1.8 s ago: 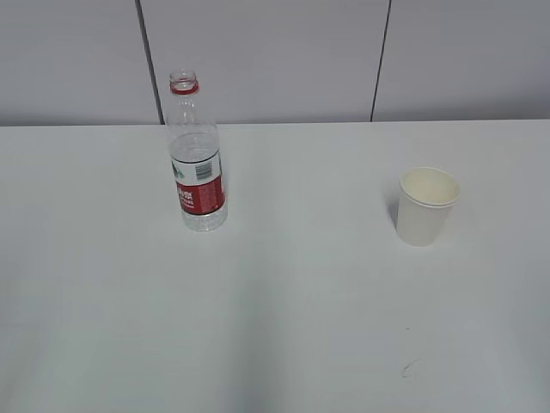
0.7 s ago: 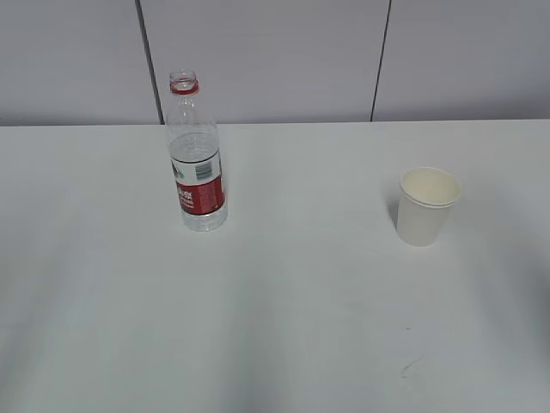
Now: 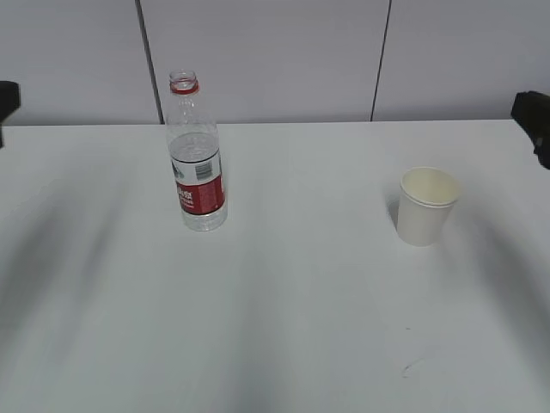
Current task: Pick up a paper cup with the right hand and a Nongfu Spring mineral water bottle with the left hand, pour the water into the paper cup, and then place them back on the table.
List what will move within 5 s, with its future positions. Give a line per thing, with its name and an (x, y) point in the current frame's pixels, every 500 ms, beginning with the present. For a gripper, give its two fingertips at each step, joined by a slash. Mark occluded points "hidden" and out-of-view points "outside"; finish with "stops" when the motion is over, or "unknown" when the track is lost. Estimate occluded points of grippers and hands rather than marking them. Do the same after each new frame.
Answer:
white paper cup: (426, 206) (426, 206) (426, 206) (426, 206) (426, 206) (426, 206) (426, 206) (426, 206) (422, 202) (419, 197) (418, 193)
robot's left gripper: outside/(5, 89) (51, 138)/(96, 145) (120, 173)/(156, 187) (133, 171)/(167, 186) stops
robot's right gripper: (521, 103)/outside (513, 128)/outside (514, 121)/outside (495, 165)/(548, 161) (462, 216)/(510, 212) (438, 246)/(483, 239) (426, 234)/(469, 227) (413, 221)/(455, 215) (401, 209)/(442, 204) (395, 207)/(433, 201) (393, 196)/(430, 191)

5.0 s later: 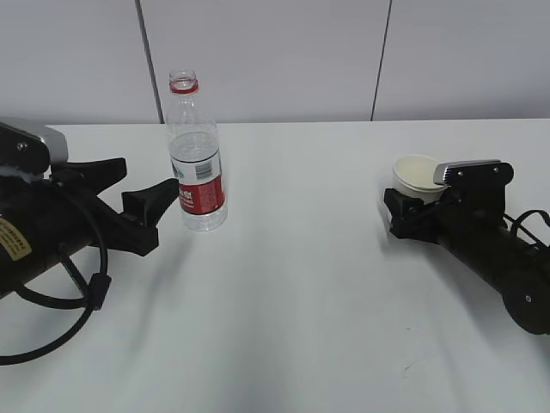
clear water bottle with red label: (195, 157) (195, 157) (195, 157) (195, 157) (194, 155) (190, 153) (202, 153) (203, 146) (201, 141) (195, 139) (191, 140)
white paper cup: (418, 193) (416, 192) (411, 194) (408, 194) (408, 194) (404, 196) (373, 213) (333, 209) (301, 204) (288, 199) (285, 198)
robot's left gripper: (132, 171)/(168, 186) (132, 173)/(170, 189) (141, 179)/(179, 194) (163, 183)/(199, 197) (184, 163)/(218, 175) (190, 164)/(215, 173) (199, 164)/(223, 177) (197, 156)/(219, 176) (193, 133)/(212, 159) (191, 130)/(206, 159) (185, 125)/(196, 155)
robot's right gripper: (393, 196)/(430, 191) (395, 196)/(427, 192) (388, 199)/(419, 193) (388, 199)/(419, 193) (388, 199)/(419, 193) (385, 200)/(416, 193) (352, 219)/(378, 205) (311, 229)/(335, 209) (277, 212)/(298, 191) (268, 206)/(288, 184) (268, 208)/(287, 185)

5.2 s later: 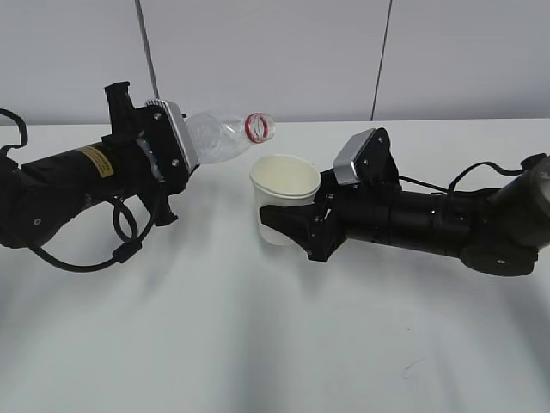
clear water bottle with red label: (189, 140) (187, 139) (188, 136) (192, 137) (192, 134) (194, 135) (194, 134) (194, 131) (194, 129) stops
white paper cup: (284, 200) (284, 202) (284, 202) (285, 203) (286, 207) (285, 210) stops
robot's left gripper: (185, 124)/(195, 155) (181, 121)/(190, 152) (181, 116)/(188, 148) (182, 114)/(188, 146) (183, 108)/(187, 140) (184, 108)/(187, 139) (185, 108)/(187, 139) (184, 105)/(186, 136) (181, 100)/(183, 131) stops
robot's right gripper: (267, 210)/(286, 186) (267, 212)/(286, 188) (268, 213)/(286, 189) (268, 213)/(287, 189) (270, 217)/(289, 193) (269, 221)/(287, 197) stops

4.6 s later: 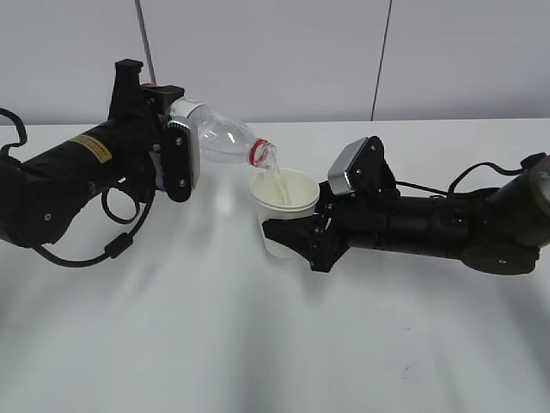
clear water bottle with red label: (193, 127) (193, 127) (193, 127) (190, 125) (188, 124) (188, 125) (180, 122) (169, 117) (165, 119) (167, 130) (168, 137)
white paper cup: (284, 213) (285, 213) (285, 213) (286, 212) (289, 207) (291, 200) (295, 193) (303, 182) (326, 166) (353, 158) (358, 167)
robot's left gripper: (180, 97)/(182, 128) (180, 97)/(182, 128) (180, 97)/(182, 128) (176, 95)/(179, 126) (177, 95)/(181, 126) (176, 102)/(183, 134) (161, 107)/(183, 133) (159, 130)/(188, 139) (156, 128)/(186, 134) (159, 146)/(187, 153) (159, 149)/(188, 156)
robot's right gripper: (269, 224)/(287, 199) (269, 224)/(288, 199) (269, 224)/(288, 200) (270, 223)/(289, 198) (271, 220)/(290, 196) (274, 210)/(294, 188) (276, 204)/(297, 184) (279, 196)/(302, 179) (304, 167)/(331, 158) (340, 157)/(371, 150) (338, 174)/(368, 168)

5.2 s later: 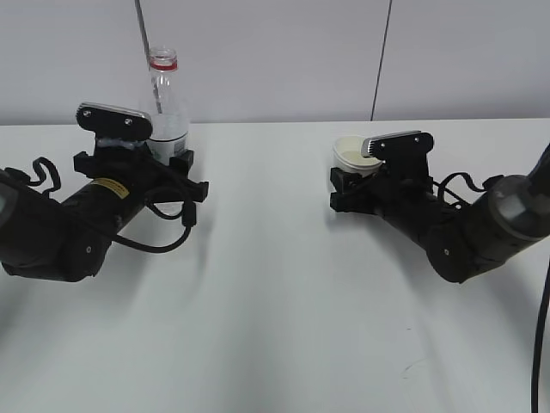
clear water bottle with red label: (168, 137) (165, 134) (158, 138) (152, 142) stops
robot's left gripper: (159, 149)/(188, 156) (157, 146)/(185, 153) (151, 153)/(179, 158) (147, 155)/(184, 161) (145, 155)/(183, 161) (145, 155)/(183, 161) (140, 145)/(179, 151) (131, 123)/(173, 129) (118, 86)/(163, 93) (93, 35)/(142, 42) (60, 20)/(102, 18)
robot's right gripper: (338, 176)/(368, 170) (337, 175)/(367, 169) (337, 176)/(367, 170) (334, 177)/(367, 170) (334, 190)/(369, 182) (343, 186)/(379, 177) (360, 188)/(399, 179) (373, 174)/(415, 164) (383, 148)/(427, 138) (382, 109)/(427, 100) (398, 60)/(446, 52)

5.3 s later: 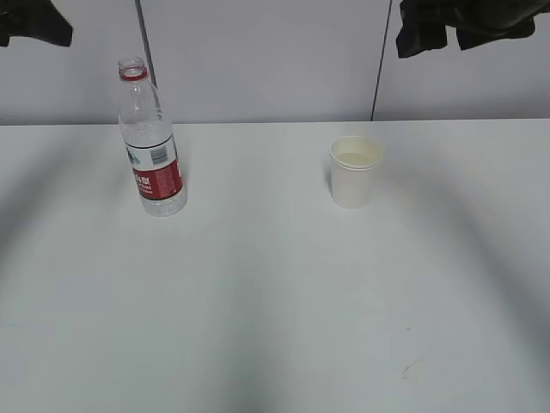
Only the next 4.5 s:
robot's left gripper: (17, 35)/(60, 36) outside/(2, 127) outside/(12, 127) outside outside outside stops
robot's right gripper: (407, 47)/(457, 41) (424, 106)/(477, 102) (425, 138)/(481, 141) (452, 133)/(512, 135) outside outside outside outside outside outside

